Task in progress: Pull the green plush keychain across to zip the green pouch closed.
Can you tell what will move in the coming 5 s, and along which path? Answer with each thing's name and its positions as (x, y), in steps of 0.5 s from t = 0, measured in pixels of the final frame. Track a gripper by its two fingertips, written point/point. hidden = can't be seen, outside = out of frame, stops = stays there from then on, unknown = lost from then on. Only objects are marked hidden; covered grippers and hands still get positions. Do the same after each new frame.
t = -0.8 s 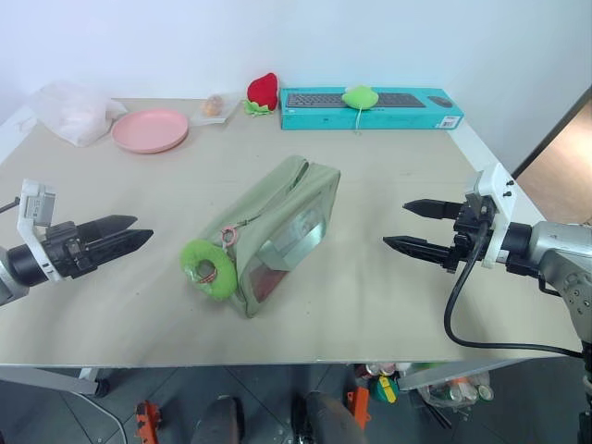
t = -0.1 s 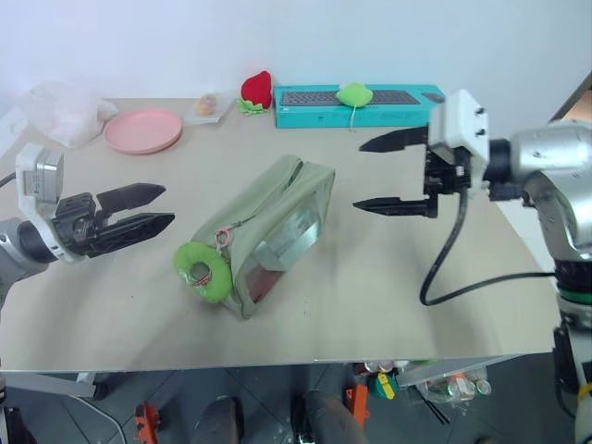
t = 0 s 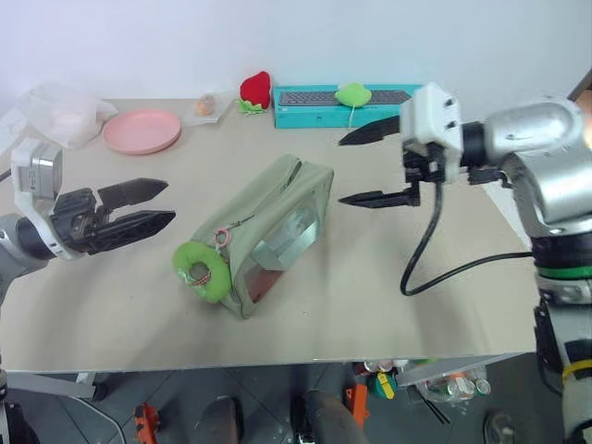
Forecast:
green zipper pouch: (265, 233) (264, 231) (263, 229) (285, 209) (283, 204) (267, 215) (264, 219) (261, 222) stops
green plush ring keychain: (204, 270) (205, 262) (207, 254) (219, 192) (206, 161) (185, 176) (182, 186) (178, 191) stops
left gripper: (168, 184)/(176, 214) (176, 188)/(184, 219) (185, 193)/(193, 224) (187, 198)/(197, 228) (181, 190)/(190, 220) (163, 177)/(173, 208) (169, 186)/(177, 216) (180, 193)/(186, 224) (186, 193)/(191, 224) (162, 187)/(172, 206) (150, 189)/(161, 194)
right gripper: (339, 142)/(338, 200) (326, 165)/(323, 204) (313, 187)/(309, 208) (323, 185)/(317, 199) (314, 185)/(307, 200) (309, 190)/(302, 206) (342, 182)/(335, 205) (356, 185)/(349, 212) (337, 201)/(332, 225) (321, 211)/(316, 224) (322, 214)/(317, 224)

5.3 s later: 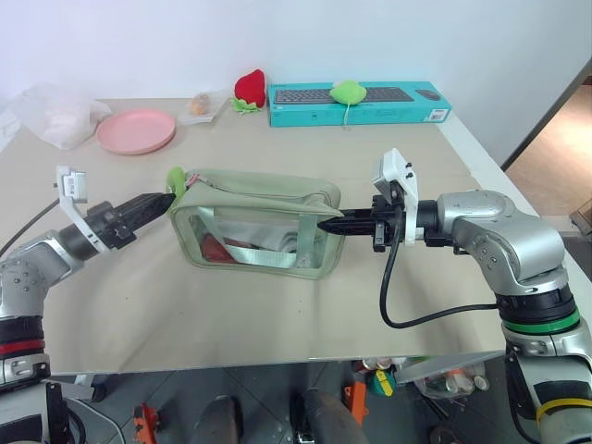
green zipper pouch: (258, 224) (259, 224) (260, 225) (260, 225) (260, 225) (264, 226) (268, 228) (277, 229) (286, 231) stops
green plush ring keychain: (177, 190) (183, 180) (216, 181) (233, 183) (230, 179) (233, 180) (236, 181) (244, 185) (253, 186) (285, 180) (408, 186)
left gripper: (167, 193)/(176, 196) (177, 179)/(183, 182) (204, 174)/(211, 179) (193, 179)/(201, 186) (164, 207)/(171, 217) (179, 210)/(186, 217) (193, 214)/(201, 217) (202, 217)/(210, 221) (211, 221)/(219, 224) stops
right gripper: (322, 216)/(317, 225) (324, 215)/(319, 225) (324, 214)/(320, 224) (323, 214)/(319, 223) (323, 214)/(318, 223) (330, 200)/(322, 221) (337, 186)/(327, 219) (288, 166)/(285, 206) (241, 166)/(241, 206) (280, 171)/(275, 184) (406, 172)/(400, 180)

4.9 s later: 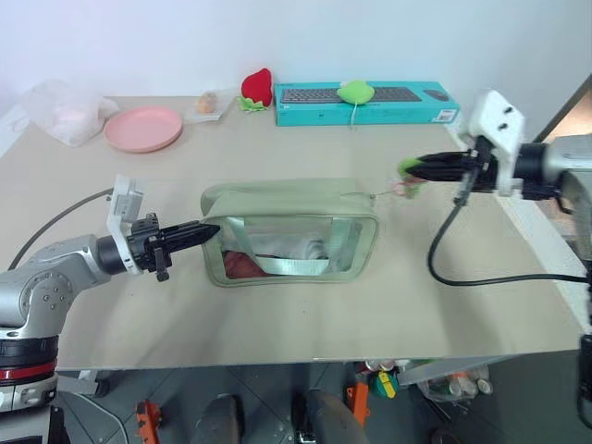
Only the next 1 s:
green plush ring keychain: (412, 176) (394, 225) (375, 267)
right gripper: (411, 162)/(404, 170) (388, 212)/(384, 221) (370, 230)/(368, 248)

